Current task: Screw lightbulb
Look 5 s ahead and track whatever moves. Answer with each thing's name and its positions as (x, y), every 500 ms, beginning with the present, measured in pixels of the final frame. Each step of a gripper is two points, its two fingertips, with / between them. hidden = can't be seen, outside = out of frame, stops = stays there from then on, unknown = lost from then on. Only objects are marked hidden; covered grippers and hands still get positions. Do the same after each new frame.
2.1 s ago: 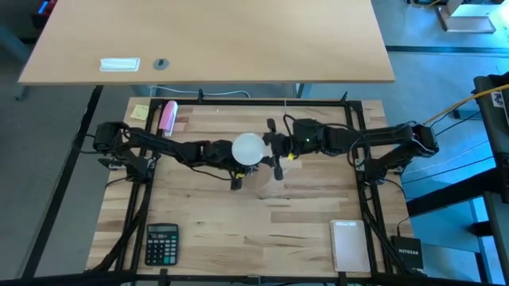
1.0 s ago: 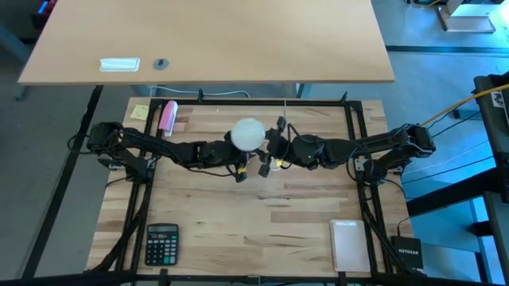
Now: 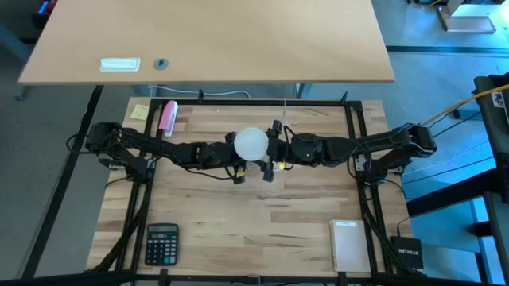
robot's left gripper: (254, 156)/(254, 156) (253, 156)/(253, 157) (258, 161)/(258, 162) (256, 161)/(256, 163) (255, 159)/(256, 163) (250, 155)/(252, 164) (255, 158)/(256, 166) stops
robot's right gripper: (245, 156)/(248, 138) (260, 159)/(262, 141) (266, 165)/(269, 148) (266, 167)/(269, 151) (266, 167)/(268, 151) (266, 167)/(268, 151) (264, 166)/(267, 150) (263, 156)/(267, 140) (258, 149)/(260, 134) (247, 148)/(249, 134) (248, 145)/(248, 138)

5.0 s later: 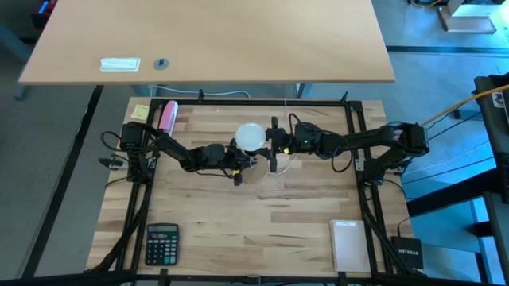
white light bulb: (251, 137) (248, 135) (247, 132) (249, 132) (249, 139) (248, 147) (251, 157) (255, 159) (250, 151) (252, 140) (254, 139)
round wooden lamp base with socket: (254, 167) (253, 165) (252, 163) (253, 163) (253, 171) (254, 181) (252, 192) (253, 192) (255, 182) (254, 164) (255, 163)
robot's left gripper: (256, 163)/(256, 163) (256, 163)/(256, 164) (255, 159)/(255, 160) (256, 157)/(256, 158) (256, 158)/(256, 159) (257, 177)/(257, 177) (257, 190)/(257, 190) (257, 189)/(257, 190) (261, 178)/(261, 178) (260, 161)/(260, 162) (260, 161)/(260, 162)
robot's right gripper: (248, 145)/(248, 138) (247, 147)/(247, 139) (245, 140)/(248, 133) (247, 141)/(251, 134) (244, 151)/(253, 134) (259, 166)/(260, 149) (254, 173)/(248, 157) (251, 177)/(245, 165) (243, 163)/(242, 154) (248, 143)/(252, 135) (246, 146)/(249, 138)

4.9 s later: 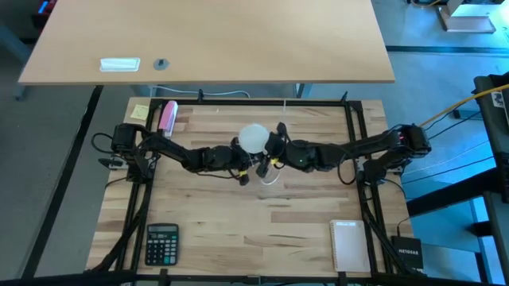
white light bulb: (254, 139) (255, 141) (253, 154) (247, 159) (250, 160) (250, 144) stops
round wooden lamp base with socket: (254, 163) (255, 164) (256, 183) (254, 195) (255, 195) (256, 172) stops
robot's left gripper: (260, 161)/(260, 162) (260, 162)/(260, 163) (261, 181)/(260, 182) (259, 193)/(258, 194) (258, 193)/(258, 194) (264, 170)/(264, 171) (261, 160)/(261, 161) (259, 161)/(260, 163) stops
robot's right gripper: (248, 143)/(252, 135) (244, 157)/(249, 141) (262, 167)/(261, 149) (255, 178)/(246, 162) (250, 173)/(246, 164) (249, 152)/(250, 144) (253, 142)/(257, 134) (250, 153)/(252, 145) stops

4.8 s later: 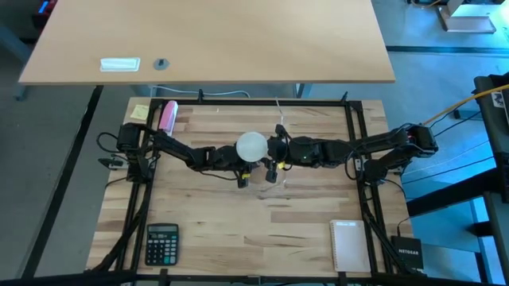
round wooden lamp base with socket: (257, 172) (256, 170) (255, 169) (255, 169) (255, 169) (255, 169) (255, 169) (256, 169) (255, 172) (251, 187) (250, 185)
robot's left gripper: (259, 165)/(259, 165) (249, 160)/(250, 169) (249, 151)/(249, 162) (258, 153)/(257, 164) (266, 156)/(265, 167) (255, 150)/(255, 161) (259, 152)/(259, 163) (261, 153)/(260, 160) (256, 158)/(255, 165) (254, 171)/(251, 178) (255, 168)/(252, 174)
robot's right gripper: (250, 155)/(252, 146) (250, 155)/(252, 146) (250, 155)/(252, 146) (250, 155)/(252, 146) (250, 155)/(252, 146) (250, 154)/(252, 146) (250, 154)/(252, 146) (250, 154)/(252, 145) (258, 168)/(258, 146) (254, 172)/(246, 155) (251, 171)/(245, 157)

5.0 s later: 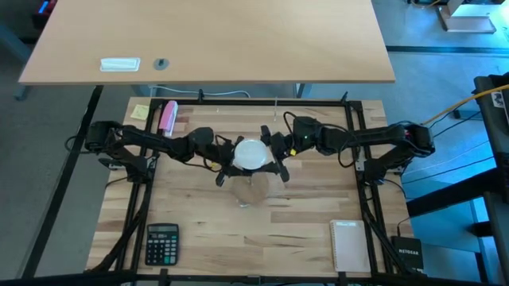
white light bulb: (251, 154) (251, 145) (252, 137) (252, 139) (252, 153) (249, 158) (249, 150) (250, 142) (251, 134) (249, 136) (251, 149)
round wooden lamp base with socket: (250, 185) (252, 172) (254, 161) (254, 162) (254, 174) (254, 186) (254, 177) (253, 168) (252, 159) (252, 160) (255, 171)
robot's left gripper: (255, 168)/(252, 174) (257, 159)/(256, 166) (256, 144)/(258, 151) (256, 145)/(258, 151) (259, 160)/(258, 167) (256, 171)/(253, 178) (256, 171)/(253, 177) (257, 154)/(257, 161) (252, 142)/(255, 148) (252, 141)/(255, 148) (257, 164)/(256, 171)
robot's right gripper: (251, 171)/(245, 157) (247, 157)/(246, 149) (250, 141)/(254, 133) (247, 144)/(255, 131) (261, 169)/(262, 147) (251, 179)/(246, 160) (248, 170)/(246, 161) (248, 155)/(249, 146) (246, 140)/(251, 133) (245, 149)/(254, 132) (261, 165)/(263, 144)

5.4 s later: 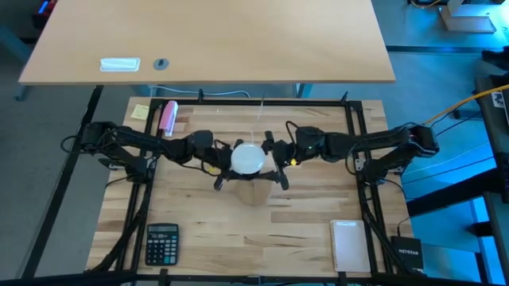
white light bulb: (247, 159) (246, 158) (246, 155) (245, 145) (245, 136) (244, 158) (251, 160) (248, 153) (251, 142) stops
round wooden lamp base with socket: (253, 187) (254, 185) (256, 182) (257, 172) (259, 163) (258, 183) (254, 185) (256, 177) (250, 153) stops
robot's left gripper: (254, 173)/(251, 179) (253, 172)/(250, 179) (256, 162)/(254, 168) (255, 146)/(257, 152) (256, 148)/(256, 154) (254, 171)/(252, 177) (253, 173)/(251, 179) (256, 162)/(254, 168) (256, 152)/(256, 155) (255, 154)/(255, 155) (254, 152)/(254, 161)
robot's right gripper: (252, 177)/(247, 159) (250, 175)/(246, 163) (246, 161)/(247, 153) (254, 144)/(255, 142) (259, 148)/(261, 143) (252, 172)/(248, 157) (249, 178)/(244, 166) (244, 163)/(244, 154) (248, 148)/(252, 140) stops

